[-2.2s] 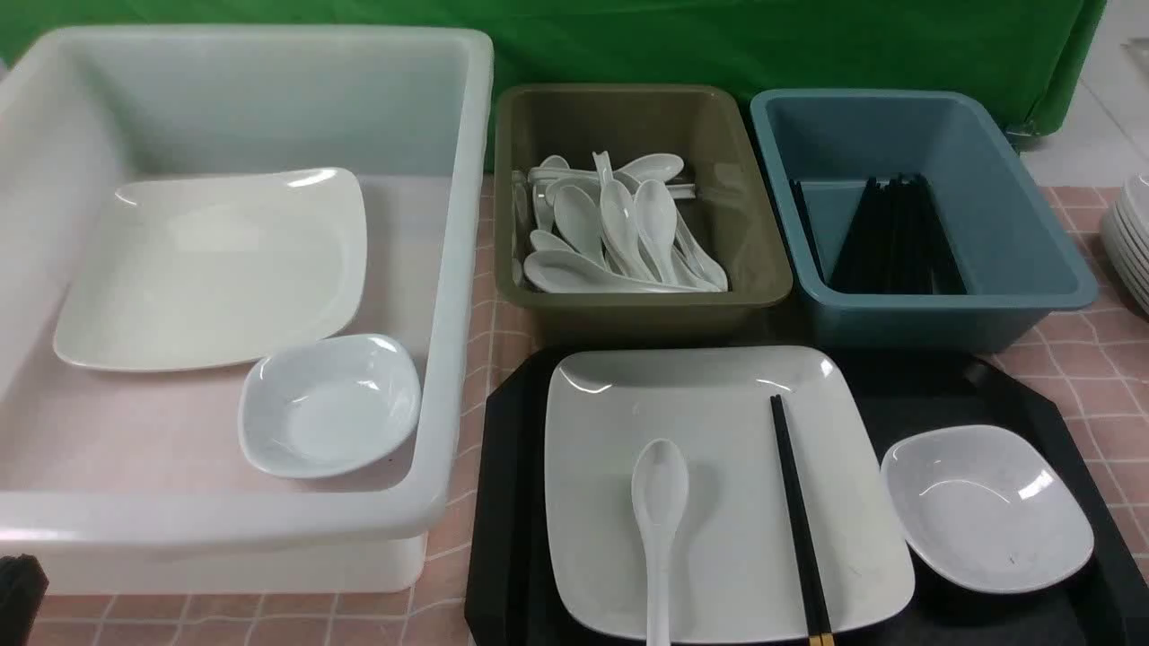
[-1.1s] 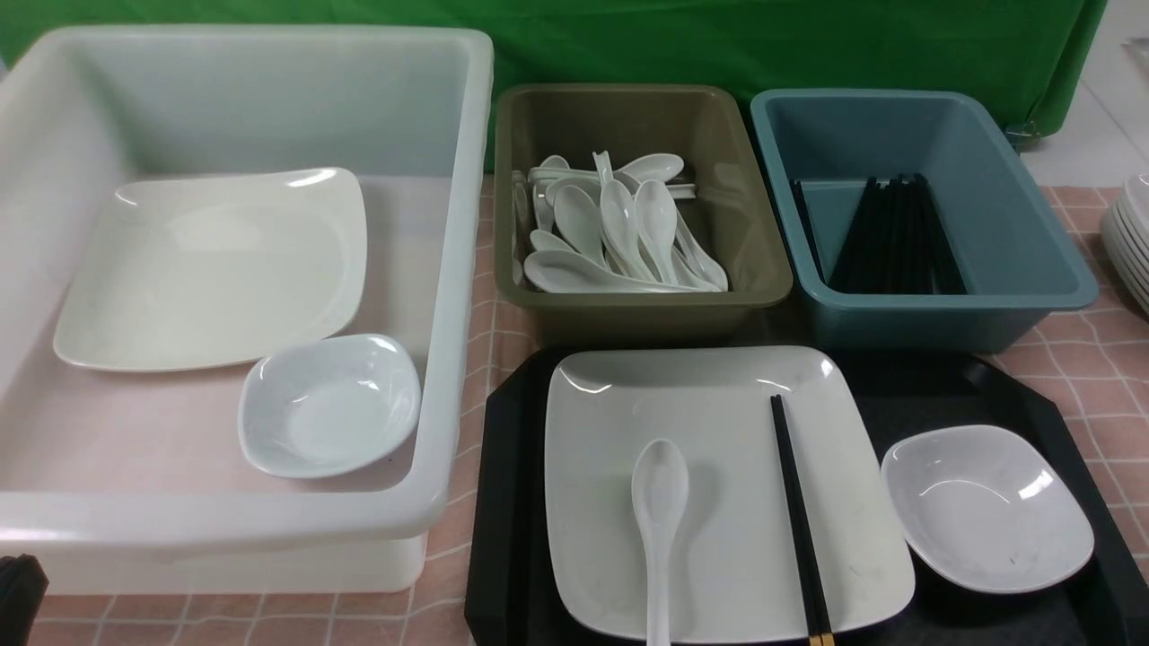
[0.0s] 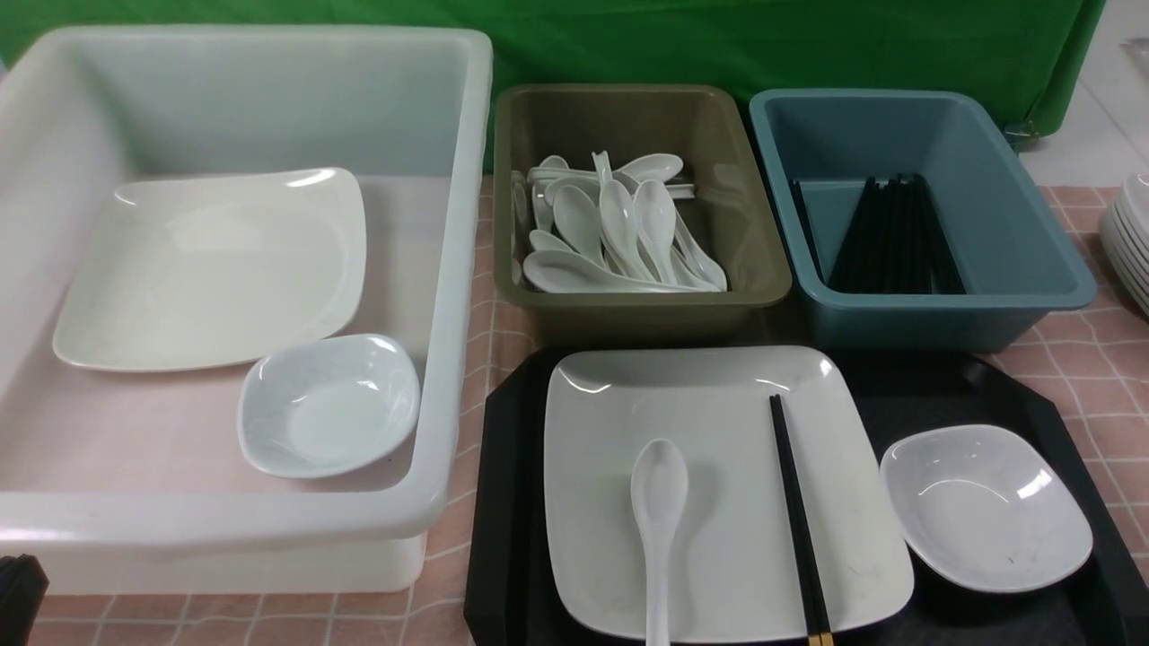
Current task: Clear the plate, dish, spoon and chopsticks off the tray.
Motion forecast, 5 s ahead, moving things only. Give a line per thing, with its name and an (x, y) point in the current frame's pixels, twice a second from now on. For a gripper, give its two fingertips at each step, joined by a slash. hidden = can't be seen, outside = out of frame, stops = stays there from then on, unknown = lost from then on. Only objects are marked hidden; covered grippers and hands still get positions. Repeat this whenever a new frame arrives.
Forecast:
black chopsticks with gold ends: (801, 524) (801, 524) (801, 524) (800, 524) (784, 528) (781, 528) (780, 525) (789, 523) (804, 522) (905, 273) (902, 181)
robot's right gripper: outside (1023, 591)/(1054, 590) (789, 504)/(854, 484) (759, 546)/(825, 524) (774, 535)/(802, 527) (766, 531)/(802, 520) (765, 529)/(798, 519) (764, 544)/(796, 534) (784, 534)/(806, 526) (879, 273)/(903, 270) (889, 92)/(909, 94)

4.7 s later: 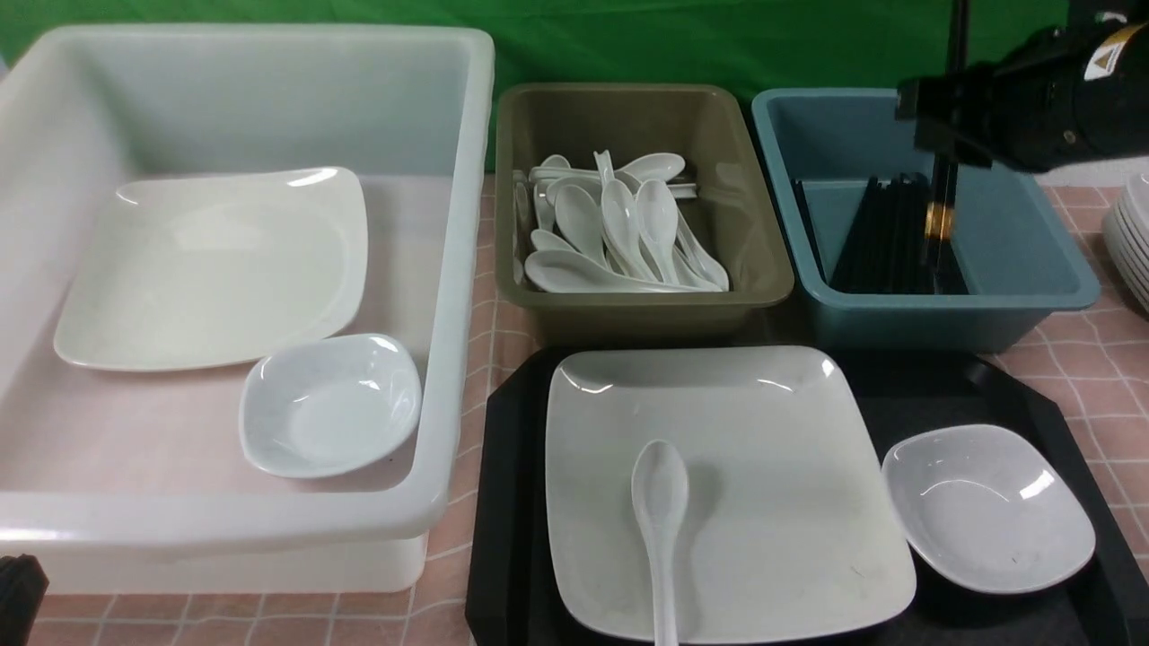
black chopsticks with gold ends: (948, 129) (872, 216) (846, 235) stops
robot's left gripper: (19, 582)/(20, 582) (19, 582)/(20, 582) (19, 582)/(20, 582) (19, 582)/(20, 582) (19, 582)/(20, 582) (46, 545)/(46, 544) outside (426, 463)/(426, 463) (657, 582)/(701, 593) (659, 578)/(724, 597) (648, 580)/(708, 598)
robot's right gripper: (915, 119)/(939, 120) (857, 149)/(886, 152) (938, 136)/(950, 137) outside outside outside outside stops

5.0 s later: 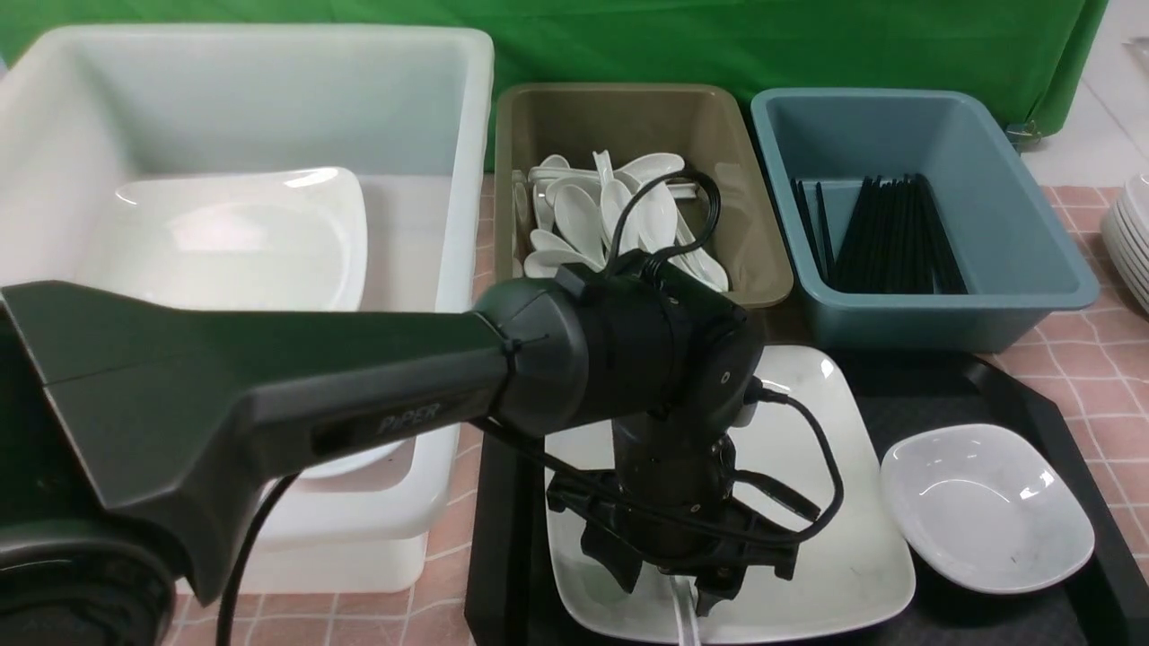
white soup spoon: (677, 545) (680, 547) (683, 282) (645, 198) (648, 237) stops
robot's left gripper: (648, 580)/(708, 598) (670, 595)/(698, 603) (711, 342)/(724, 343) (631, 163)/(645, 162) (602, 140)/(657, 139) outside outside outside (494, 611)/(553, 640) (498, 610)/(557, 638) (507, 611)/(567, 638)
robot's right gripper: outside outside outside outside outside outside outside outside (977, 631)/(1008, 579) (945, 588)/(964, 529) (934, 575)/(950, 521)

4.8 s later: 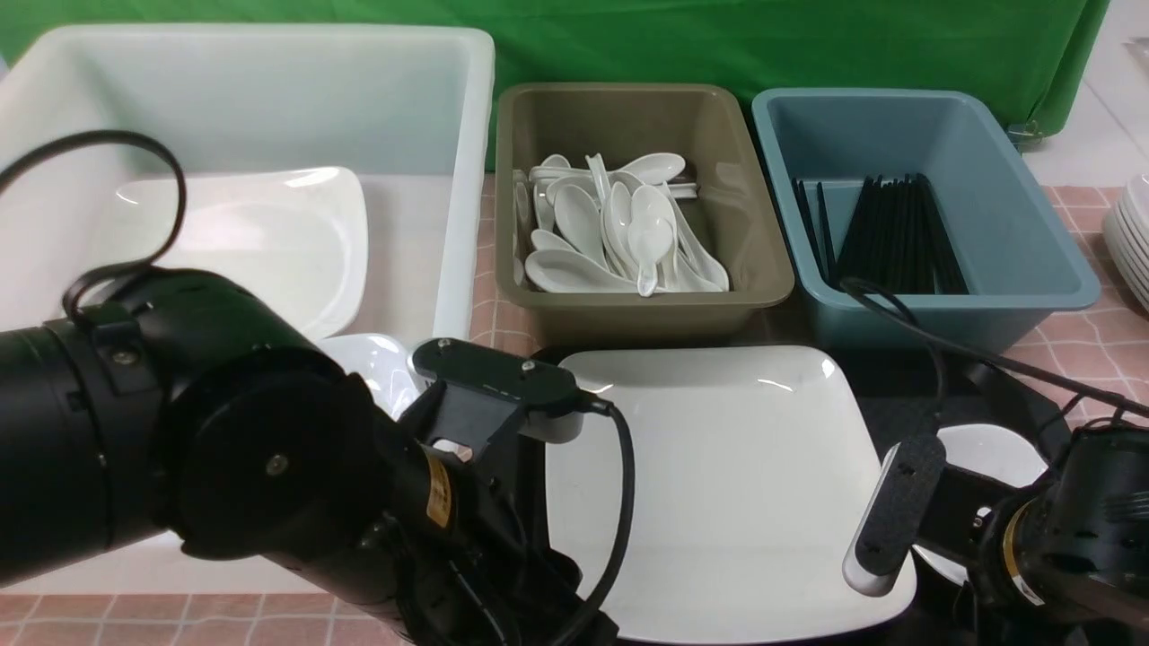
small white dish: (987, 508) (1002, 504) (1019, 497) (976, 402) (812, 286) (607, 319) (402, 353) (325, 378) (334, 398) stops
robot's left gripper: (501, 610)/(560, 637) (510, 608)/(571, 632) (490, 450)/(557, 472) (243, 224)/(264, 226) outside outside outside outside outside (167, 253)/(168, 253) (543, 451)/(587, 458)
robot's right gripper: (946, 573)/(964, 515) (942, 558)/(948, 536) (959, 539)/(966, 522) (1012, 388)/(1023, 376) (769, 147)/(779, 135) (300, 234)/(305, 219) (346, 337)/(345, 324) (345, 365)/(345, 313) (367, 303)/(376, 244) outside outside

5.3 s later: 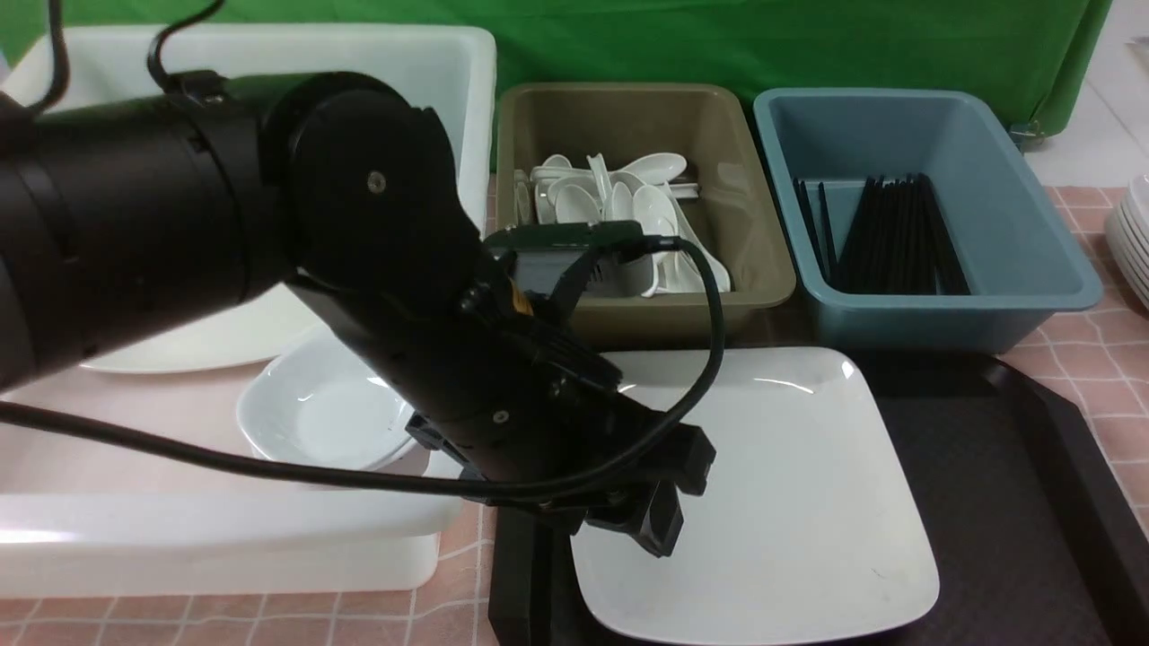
small white dish: (336, 402) (336, 402) (336, 402) (336, 402) (336, 402) (336, 402) (336, 402) (336, 402) (336, 402) (336, 402) (309, 404)
white square plate: (743, 495) (743, 495) (743, 495) (743, 495) (743, 495) (734, 496) (764, 475) (805, 345) (493, 88) (220, 82) (135, 62)
small white dish: (339, 411) (339, 411) (339, 411) (339, 411) (339, 411) (339, 411) (339, 411) (339, 411) (339, 411) (339, 411) (313, 412)
robot's left gripper: (589, 515)/(663, 529) (586, 517)/(651, 531) (573, 545)/(625, 558) (576, 540)/(628, 552) (584, 527)/(636, 540) (571, 484)/(615, 498) (413, 273)/(414, 274) (79, 139)/(80, 139) outside outside outside
robot's right gripper: outside (1063, 623)/(1068, 622) (1032, 575)/(1044, 576) (964, 535)/(1018, 545) (913, 541)/(967, 558) (879, 556)/(901, 562) (952, 510)/(960, 512) (1105, 398)/(1113, 401) (810, 48)/(816, 53) (407, 69)/(416, 73) (360, 171)/(367, 175)

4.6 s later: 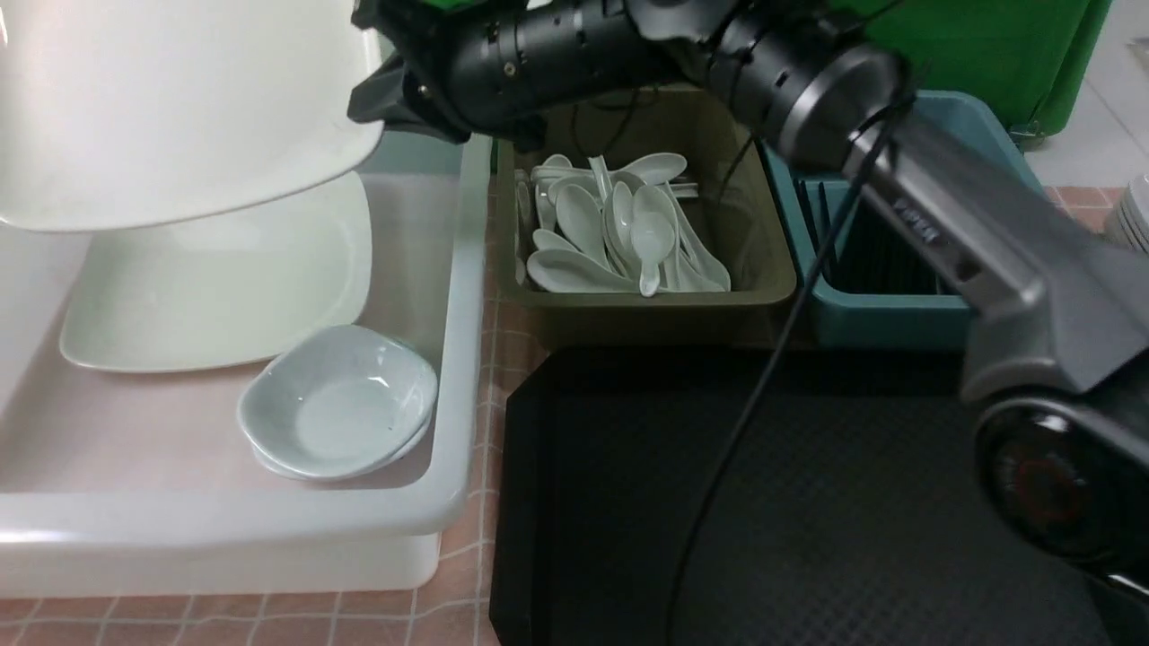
small white dish: (336, 402) (302, 404) (269, 407) (260, 407) (327, 402) (348, 400) (350, 401) stops
white square plate: (165, 81) (128, 57) (91, 33) (75, 136) (163, 205) (184, 241) (188, 256) (195, 264) (203, 271) stops
large white plastic tub: (224, 307) (201, 306) (177, 305) (171, 305) (217, 310) (232, 312) stops
white square plate: (219, 273) (197, 271) (175, 270) (169, 269) (201, 277) (210, 280) stops
small white dish: (339, 411) (307, 412) (274, 413) (266, 413) (332, 409) (354, 407) stops
robot's right gripper: (393, 94)/(400, 98) (347, 170)/(354, 174) (322, 140)/(329, 144) (222, 161)/(231, 166) (321, 213)/(328, 217) (313, 231)/(346, 242) (307, 123)/(356, 134) (373, 27)/(390, 25) outside outside outside

